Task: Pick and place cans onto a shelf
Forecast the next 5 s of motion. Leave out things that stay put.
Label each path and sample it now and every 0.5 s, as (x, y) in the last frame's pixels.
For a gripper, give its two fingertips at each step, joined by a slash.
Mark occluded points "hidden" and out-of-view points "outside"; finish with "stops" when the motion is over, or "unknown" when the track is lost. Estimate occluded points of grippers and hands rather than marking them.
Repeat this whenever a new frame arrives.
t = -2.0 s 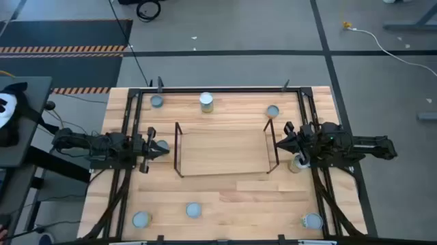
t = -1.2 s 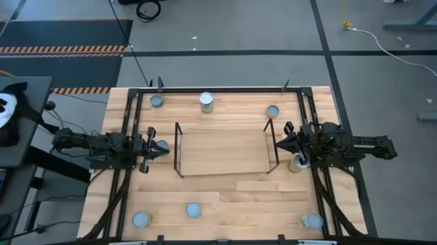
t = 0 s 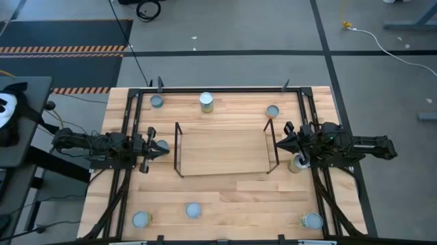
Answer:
robot's left gripper: (169, 151)/(169, 152) (167, 148)/(167, 149) (167, 146)/(167, 147) (162, 121)/(162, 122) (162, 121)/(162, 122) (162, 121)/(162, 122) (162, 121)/(162, 121) (164, 127)/(164, 127) (164, 126)/(164, 126) (162, 121)/(162, 122) (163, 122)/(163, 123)
robot's right gripper: (276, 145)/(275, 144) (274, 129)/(274, 128) (285, 111)/(285, 110) (287, 89)/(288, 89) (276, 84)/(284, 83) (277, 94)/(293, 96) (276, 103)/(292, 105) (273, 102)/(289, 104) (275, 100)/(290, 104) (276, 98)/(291, 103) (273, 107)/(288, 112)

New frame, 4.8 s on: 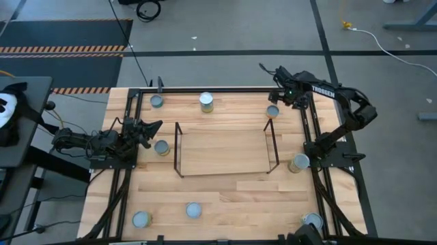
short silver can: (272, 112) (272, 112) (272, 112) (272, 112) (271, 108) (269, 101) (267, 94) (248, 87) (220, 94) (214, 148) (219, 176)
robot's left gripper: (162, 121)/(162, 122) (163, 122)/(163, 122) (163, 122)/(163, 122) (163, 122)/(163, 122) (163, 122)/(163, 122) (163, 122)/(163, 123) (163, 122)/(163, 123) (164, 123)/(164, 124) (155, 113)/(155, 113) (149, 108)/(150, 108) (151, 110)/(152, 111)
robot's right gripper: (276, 104)/(292, 109) (269, 105)/(283, 111) (263, 112)/(277, 116) (264, 112)/(277, 116) (266, 106)/(274, 108) (268, 105)/(274, 106) (266, 98)/(271, 100) (244, 71)/(250, 72) (216, 100)/(221, 99) (212, 151)/(217, 152) (214, 176)/(218, 179)

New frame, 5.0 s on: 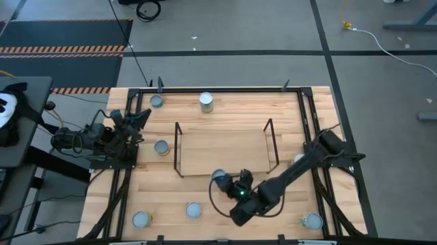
short silver can: (219, 176) (221, 167) (223, 160) (225, 159) (227, 160) hidden hidden hidden hidden (223, 140) (223, 140)
robot's left gripper: (151, 110)/(152, 111) (159, 131)/(158, 131) (159, 131)/(159, 131) (159, 129)/(159, 129) (159, 133)/(159, 134) (158, 131)/(158, 131) (158, 127)/(157, 128) (154, 119)/(154, 119) (158, 120)/(158, 121) (155, 115)/(155, 116) (153, 102)/(158, 109)
robot's right gripper: (214, 176)/(218, 179) (219, 165)/(224, 168) (218, 162)/(225, 165) (219, 161)/(229, 165) (226, 166)/(242, 165) (221, 168)/(230, 158) (225, 167)/(225, 164) (225, 164)/(225, 163) (224, 144)/(224, 143) (223, 136)/(223, 135) (214, 127)/(214, 126)

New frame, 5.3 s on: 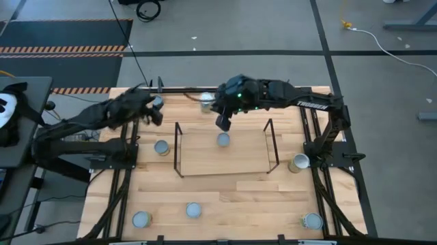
short silver can: (156, 101) (156, 101) (156, 101) (156, 101) hidden hidden hidden hidden (216, 159) hidden hidden
robot's left gripper: (157, 96)/(165, 102) (157, 95)/(164, 97) (158, 103)/(165, 105) (159, 99)/(166, 101) (160, 103)/(163, 104) (168, 99)/(168, 99) (198, 105)/(199, 105) (211, 145)/(211, 145) (220, 167)/(220, 168) (222, 165)/(222, 165) (223, 165)/(224, 167)
robot's right gripper: (210, 110)/(212, 106) (209, 101)/(211, 96) (214, 101)/(214, 96) (235, 88)/(235, 82) (251, 80)/(251, 74) (251, 71)/(251, 65) (246, 70)/(247, 63) (250, 107)/(250, 104) (256, 150)/(256, 150) (259, 186)/(259, 186) (269, 194)/(269, 194)

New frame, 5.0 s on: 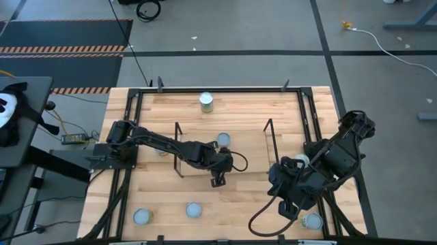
robot's left gripper: (223, 165)/(224, 167) (225, 158)/(227, 165) (227, 136)/(229, 140) (219, 140)/(221, 143) (217, 139)/(219, 143) (229, 131)/(231, 135) (233, 117)/(234, 122) (234, 125)/(235, 130) (228, 129)/(229, 134) (218, 135)/(219, 140) (207, 134)/(207, 139)
robot's right gripper: (269, 194)/(269, 194) (270, 196)/(270, 195) (271, 200)/(271, 199) (271, 200)/(271, 199) (271, 199)/(271, 199) (277, 186)/(278, 184) (292, 191)/(293, 182) (310, 180)/(312, 172) (302, 174)/(304, 166) (301, 168)/(302, 161) (300, 165)/(301, 159)

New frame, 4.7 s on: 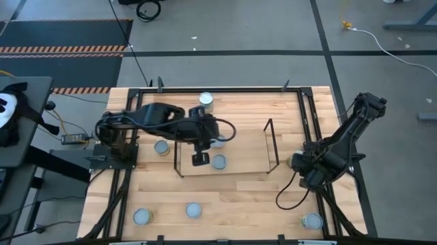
tall can with yellow label: (297, 159) (297, 159) (296, 159) hidden hidden (270, 219) hidden hidden hidden hidden hidden
robot's left gripper: (214, 135)/(215, 141) (199, 135)/(200, 141) (189, 158)/(188, 165) (171, 166)/(170, 172) (170, 164)/(169, 171) (175, 153)/(174, 160) (177, 146)/(177, 153) (174, 148)/(173, 155) (173, 147)/(173, 153) (175, 139)/(175, 146) (186, 104)/(188, 110)
robot's right gripper: (300, 169)/(301, 162) (300, 166)/(301, 159) (298, 164)/(299, 160) (297, 167)/(297, 165) (302, 177)/(302, 177) (271, 214)/(271, 214) (245, 156)/(245, 156) (243, 139)/(243, 139) (242, 141)/(241, 140) (239, 145)/(237, 140) (238, 139)/(237, 133)

